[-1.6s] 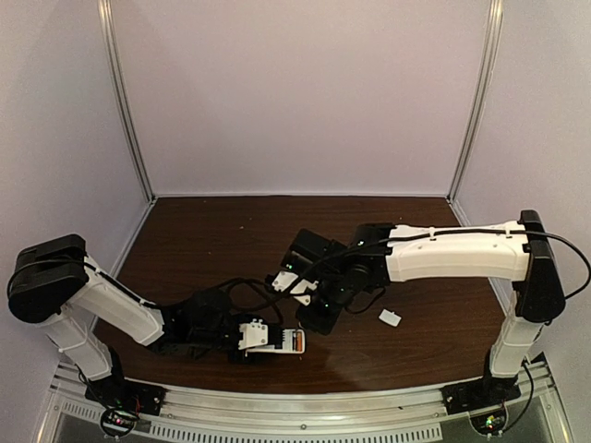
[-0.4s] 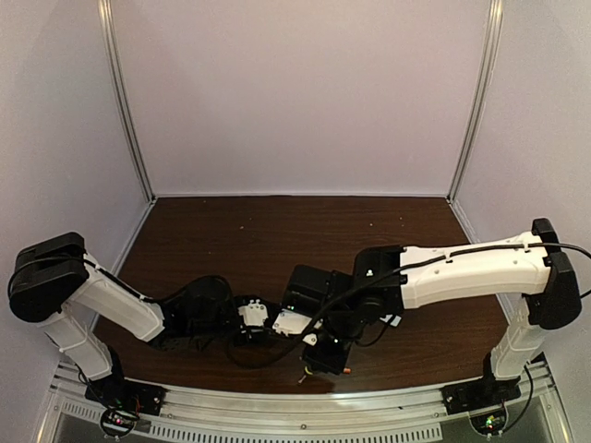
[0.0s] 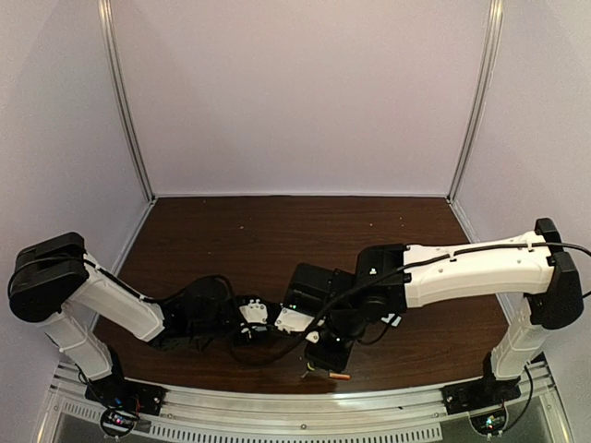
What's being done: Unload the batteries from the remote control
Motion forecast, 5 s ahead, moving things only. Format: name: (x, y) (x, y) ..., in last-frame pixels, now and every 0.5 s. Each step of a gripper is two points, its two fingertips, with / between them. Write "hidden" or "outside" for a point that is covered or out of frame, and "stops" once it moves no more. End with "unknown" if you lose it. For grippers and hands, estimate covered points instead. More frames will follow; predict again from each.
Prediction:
white remote control: (278, 323) (278, 321) (278, 320) (278, 318) (276, 306) (267, 291) (257, 281) (249, 274) stops
yellow-handled screwdriver: (315, 360) (316, 356) (316, 352) (317, 347) (331, 310) (353, 274) (367, 259) (373, 252) (366, 258) hidden hidden
orange battery: (339, 376) (339, 380) (338, 384) stops
left gripper: (281, 312)/(281, 332) (281, 310)/(281, 331) (281, 309)/(281, 329) (281, 307)/(282, 327) (278, 299)/(279, 316) (270, 287)/(270, 303) (259, 278)/(262, 293) (249, 271)/(254, 286) stops
right gripper: (309, 358)/(319, 363) (310, 354)/(320, 359) (311, 350)/(320, 356) (312, 345)/(321, 352) (331, 306)/(332, 316) (356, 271)/(353, 281) (370, 256)/(364, 265) (376, 251)/(368, 258) (364, 268)/(355, 273) (358, 282)/(349, 288) (360, 283)/(347, 289)

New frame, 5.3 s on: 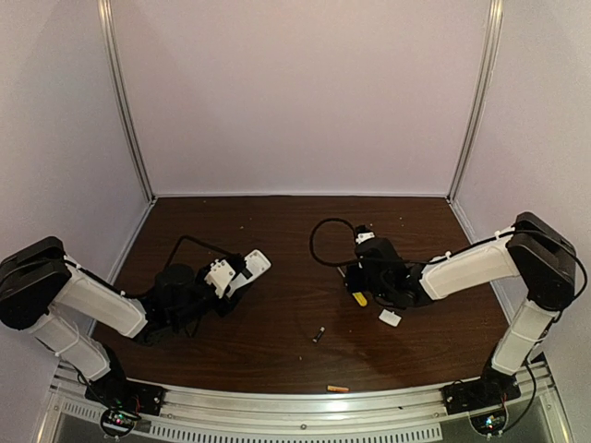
white remote control: (248, 273) (248, 273) (248, 268) (220, 265) (202, 292) (196, 306) (193, 313) stops
left gripper: (247, 270)/(252, 285) (247, 269)/(253, 284) (239, 249)/(255, 277) (208, 255)/(231, 273) (191, 285)/(213, 293) (185, 300)/(207, 305) (184, 304)/(207, 307) (186, 298)/(211, 300) (187, 273)/(209, 268) (170, 243)/(184, 239) (158, 241)/(168, 239)
right gripper: (362, 281)/(346, 288) (366, 232)/(349, 239) (381, 226)/(363, 229) (381, 257)/(363, 260) (376, 260)/(359, 263) (375, 263)/(357, 266) (373, 264)/(356, 268) (372, 264)/(355, 268) (368, 265)/(350, 268) stops

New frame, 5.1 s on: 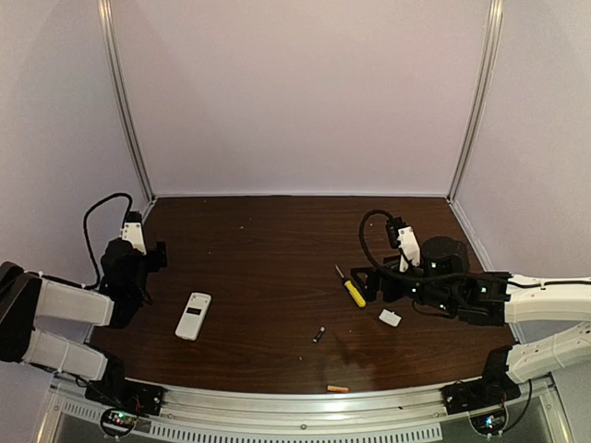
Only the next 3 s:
right gripper: (368, 268)/(351, 271) (382, 260)/(366, 262) (405, 249)/(392, 249) (441, 242)/(431, 241) (457, 248)/(448, 245) (453, 245)/(444, 241) (449, 242)/(440, 236)

